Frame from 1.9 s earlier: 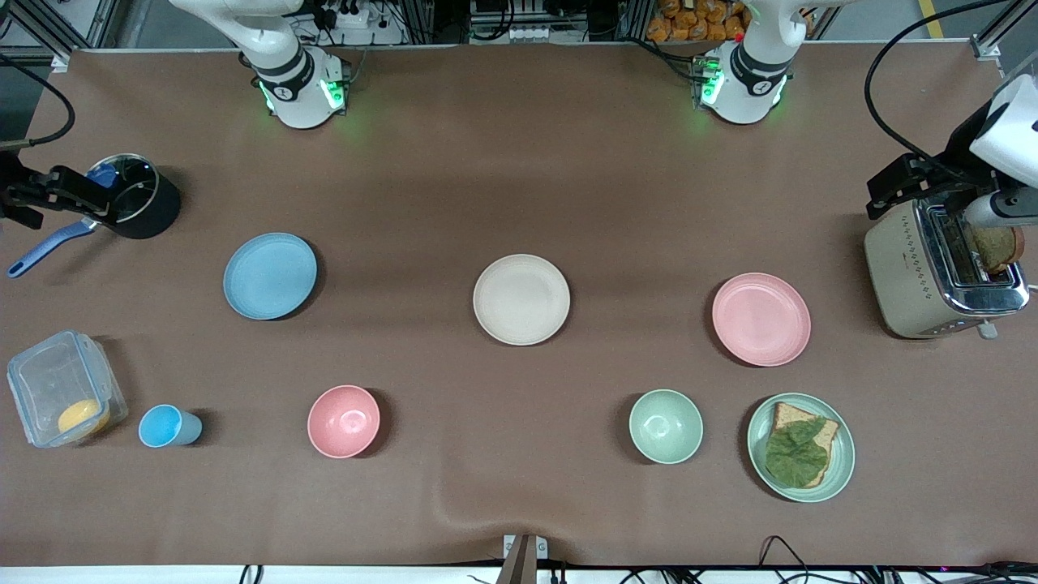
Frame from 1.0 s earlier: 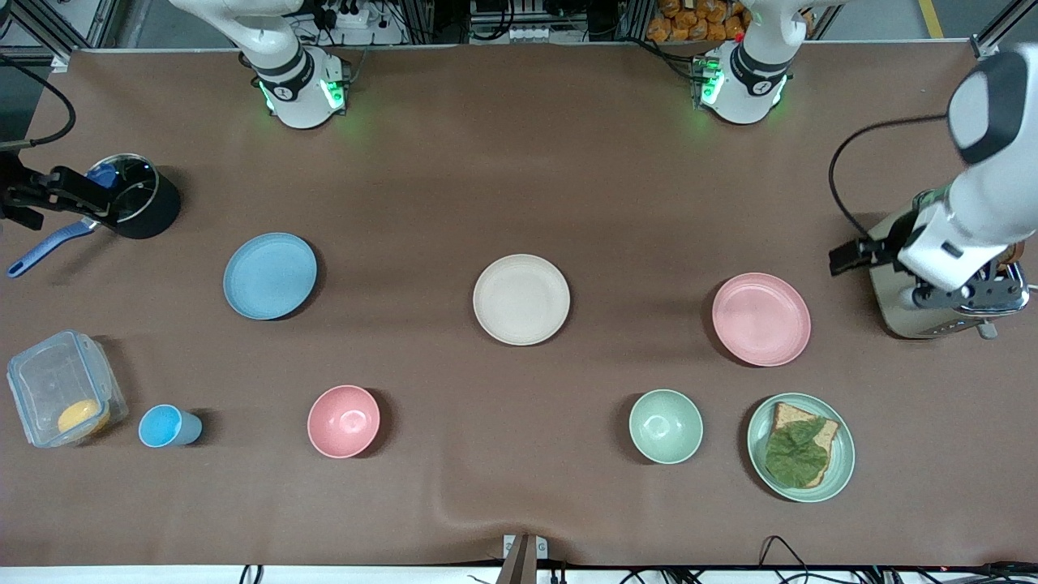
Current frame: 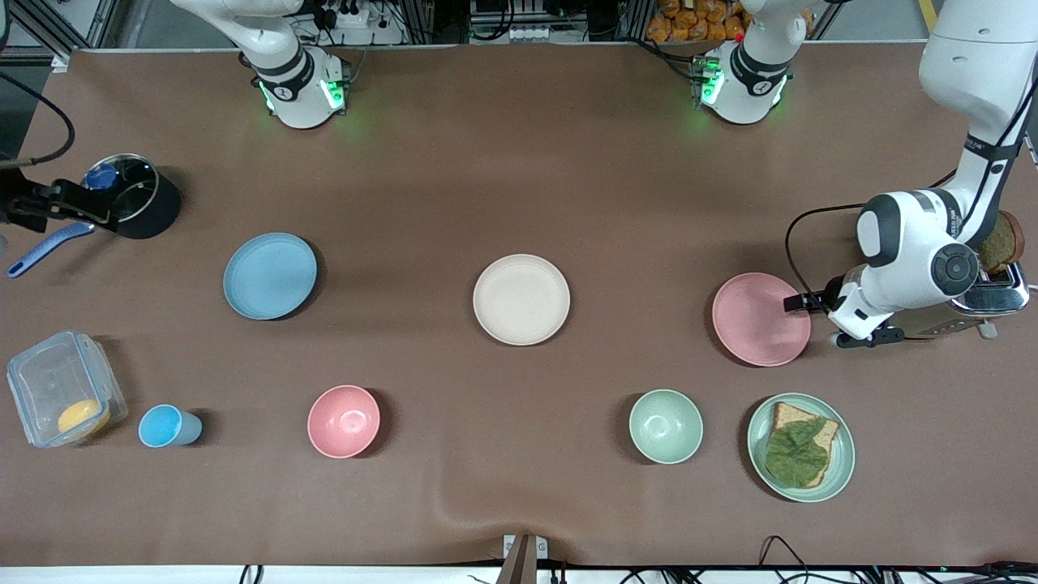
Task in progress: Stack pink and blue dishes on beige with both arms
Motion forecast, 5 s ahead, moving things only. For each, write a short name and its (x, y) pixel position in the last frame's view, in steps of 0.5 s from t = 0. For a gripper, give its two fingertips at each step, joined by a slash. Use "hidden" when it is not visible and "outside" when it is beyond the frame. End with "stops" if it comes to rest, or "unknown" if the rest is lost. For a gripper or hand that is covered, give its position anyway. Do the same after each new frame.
pink plate: (761, 320) (761, 320) (761, 320) (757, 314) (706, 301) (619, 289) (557, 287) (534, 292) (521, 294) stops
blue plate: (269, 276) (269, 276) (269, 276) (269, 276) (269, 276) (269, 276) (270, 276) (274, 276) (283, 278) (297, 282) (310, 286)
robot's left gripper: (787, 308)/(826, 304) (792, 309)/(823, 304) (795, 310)/(815, 307) (807, 311)/(809, 311) (759, 298)/(761, 298) (660, 280)/(662, 280) (600, 280)/(602, 280) (572, 284)/(574, 284) (566, 288)/(568, 288) stops
robot's right gripper: (48, 227)/(114, 226) (90, 255)/(143, 256) (129, 274)/(175, 270) (171, 279)/(211, 272) (196, 289)/(232, 281) (208, 290)/(242, 282) (222, 287)/(245, 281) (237, 284)/(238, 284) (229, 284)/(230, 284) (229, 287)/(230, 287) (255, 289)/(256, 288)

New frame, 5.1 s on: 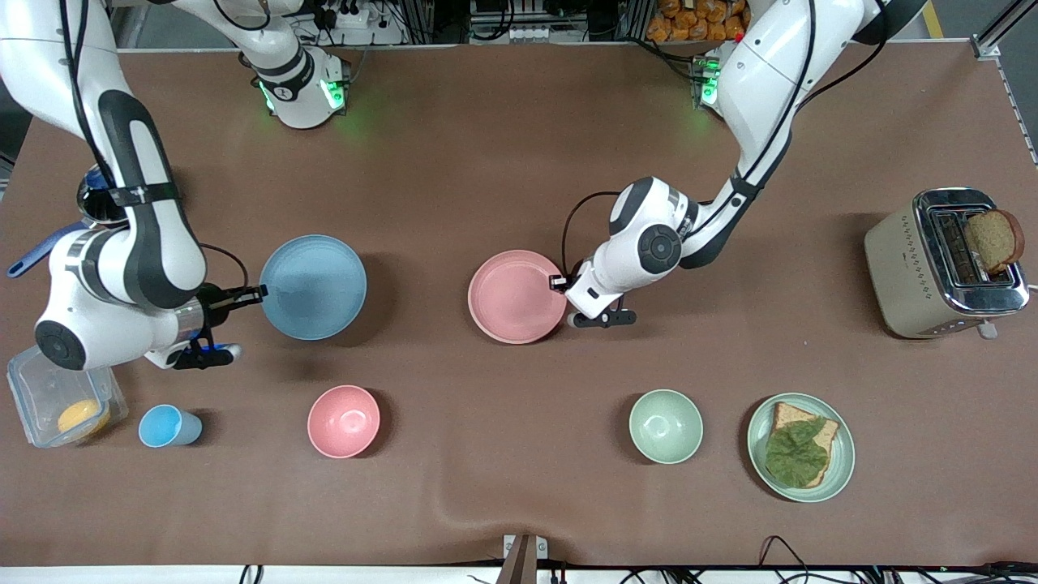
blue plate: (313, 287) (358, 285) (403, 284) (451, 281) (498, 280) (512, 288) stops
robot's left gripper: (560, 289)/(562, 289) (544, 296)/(571, 294) (625, 315)/(670, 311) (767, 307)/(824, 299) (826, 264)/(893, 256) (849, 246)/(922, 243) (856, 249)/(928, 248) (845, 259)/(914, 259) (856, 249)/(927, 250) (864, 237)/(935, 244) (865, 225)/(937, 229)
robot's right gripper: (264, 289)/(265, 289) (294, 289)/(295, 289) (337, 286)/(338, 286) (401, 278)/(402, 278) (455, 276)/(456, 276) (464, 283)/(465, 283) (461, 289)/(475, 288) (435, 305)/(472, 305) (359, 313)/(397, 316) (272, 321)/(315, 320) (188, 290)/(238, 290)

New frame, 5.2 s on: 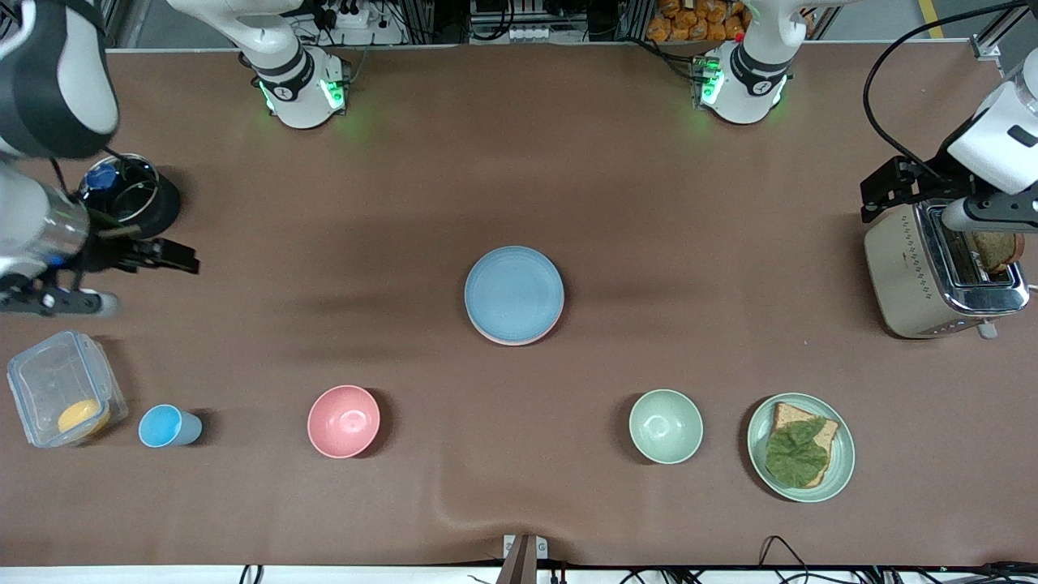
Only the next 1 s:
robot's right gripper: (138, 266)/(194, 267) (61, 221)/(123, 227) (47, 218)/(110, 224)

